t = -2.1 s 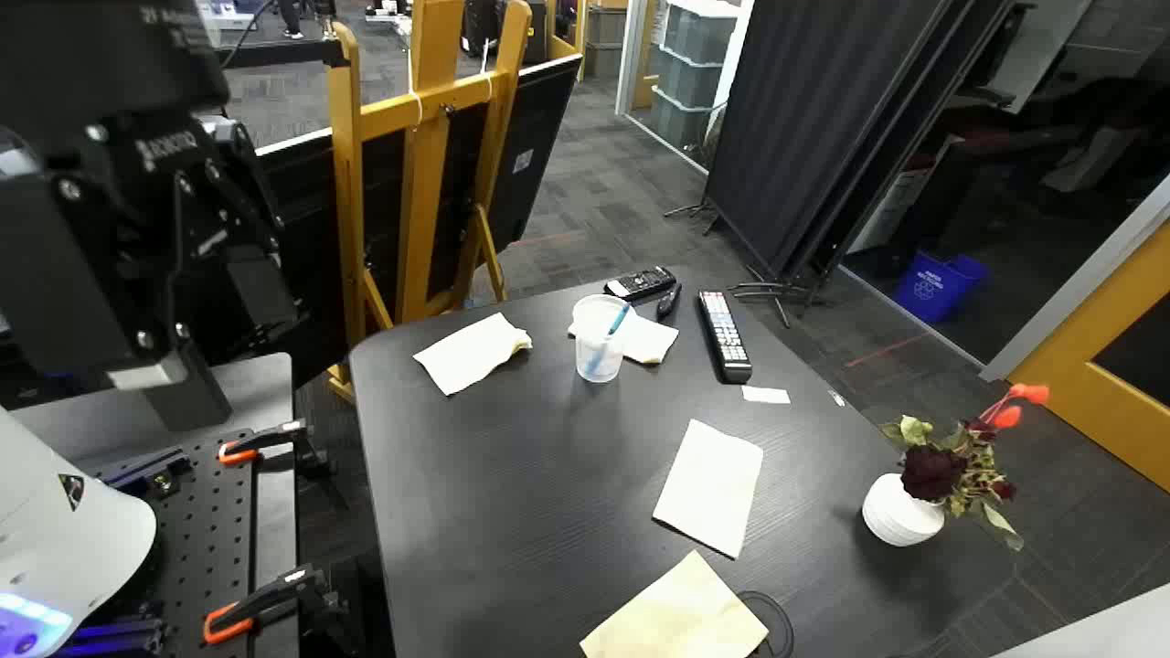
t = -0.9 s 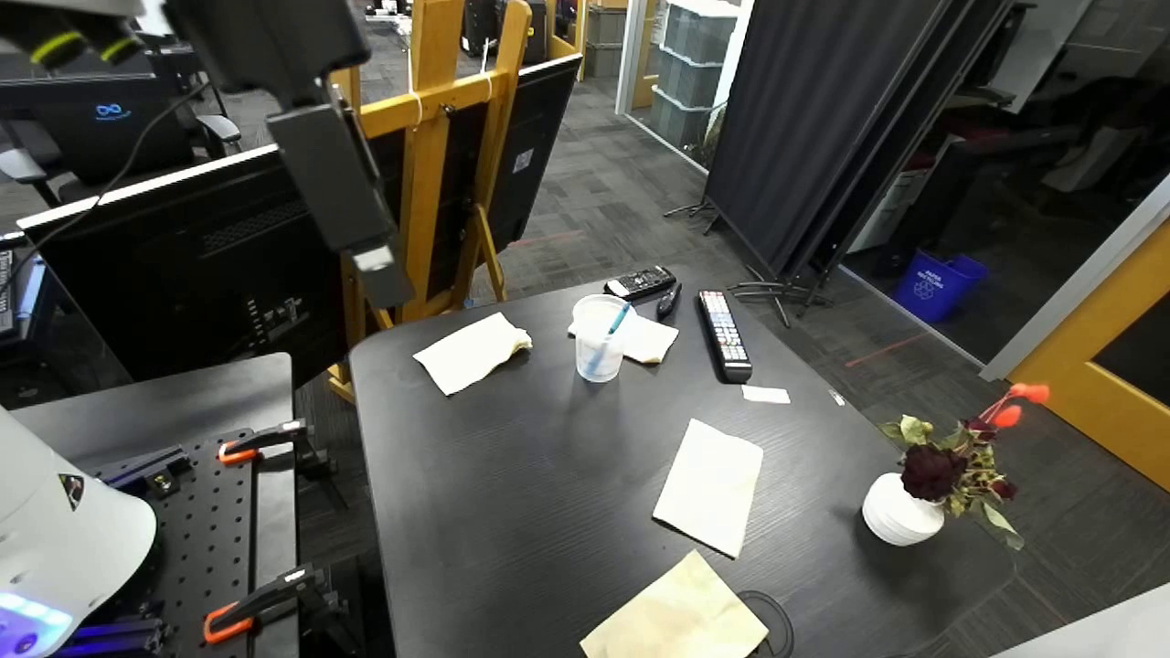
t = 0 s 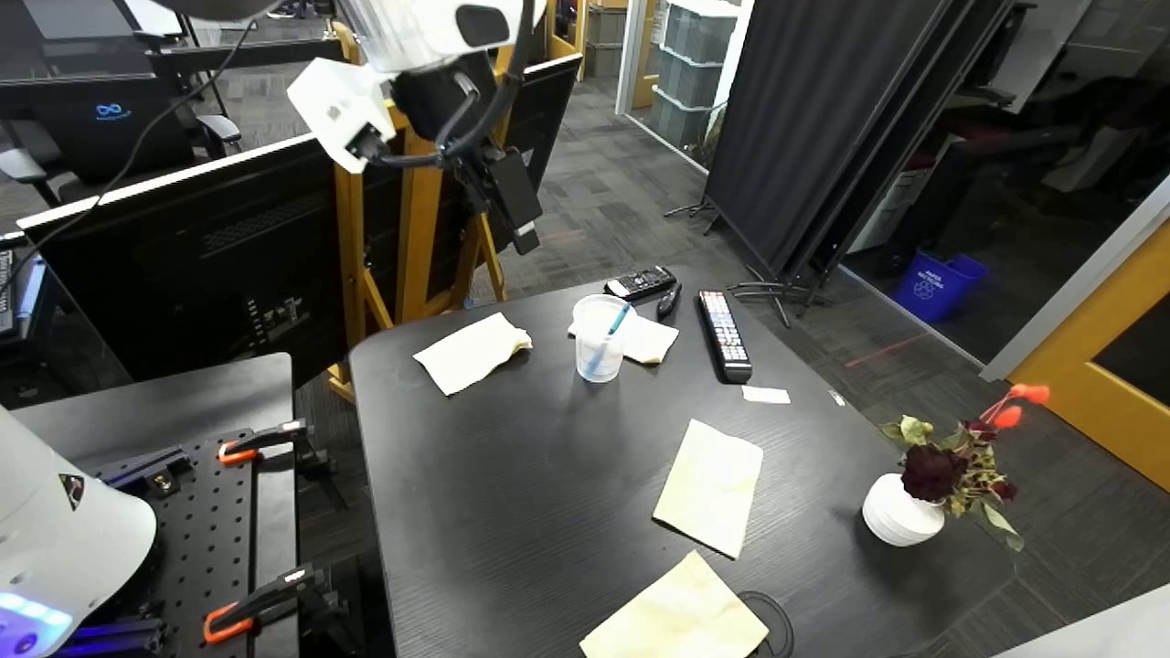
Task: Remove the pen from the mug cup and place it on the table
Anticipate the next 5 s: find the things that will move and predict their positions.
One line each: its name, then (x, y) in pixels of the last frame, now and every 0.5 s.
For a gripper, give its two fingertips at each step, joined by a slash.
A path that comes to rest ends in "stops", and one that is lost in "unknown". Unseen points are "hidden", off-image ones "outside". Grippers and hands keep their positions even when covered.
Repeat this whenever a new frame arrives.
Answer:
gripper: (529, 245)/(488, 208) (563, 255)/(522, 223) (591, 273)/(553, 241) (605, 297)/(571, 265) (611, 306)/(586, 283) (608, 316)/(587, 296) (608, 318)/(589, 299) (619, 313)/(601, 293) (624, 313)/(607, 295) (621, 327)/(605, 309) (621, 332)/(607, 316)

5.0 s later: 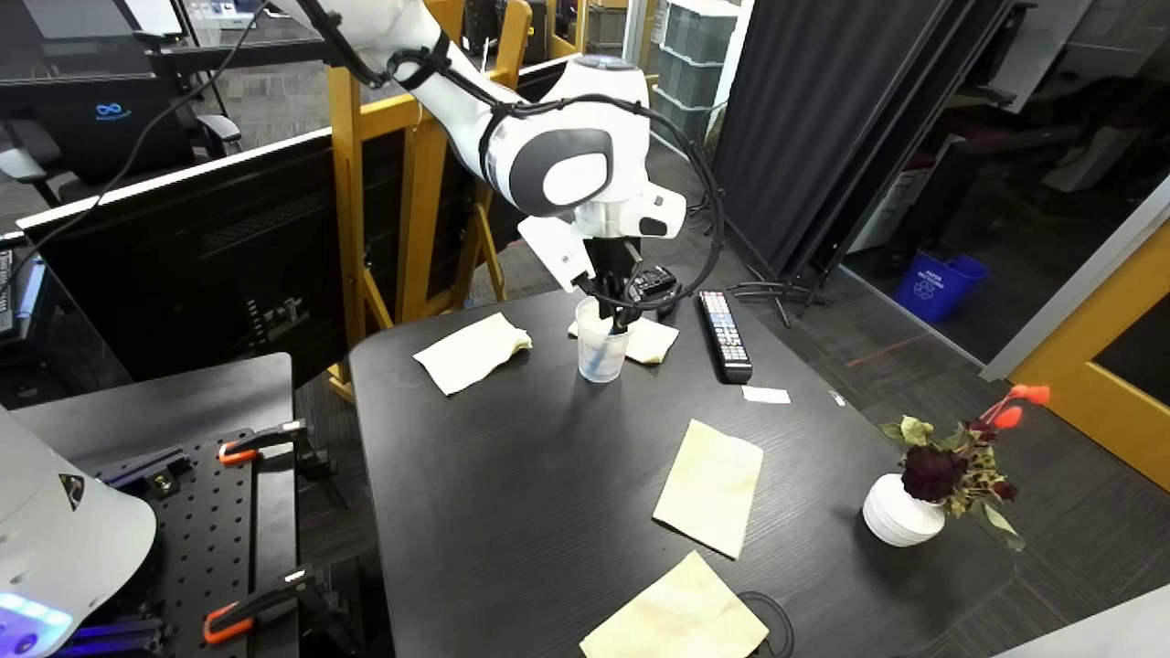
blue pen: (609, 340) (609, 340) (612, 326) (615, 309) (626, 258) (619, 266) (581, 327) (540, 375) (508, 403) (489, 418) (486, 417)
gripper: (621, 332)/(607, 316) (627, 333)/(613, 317) (623, 327)/(619, 323) (629, 298)/(625, 294) (642, 235)/(637, 231) (648, 232)/(644, 227) (604, 312)/(601, 305) (569, 368)/(567, 361) (534, 403)/(532, 396) (516, 415)/(511, 398) (524, 428)/(511, 380)

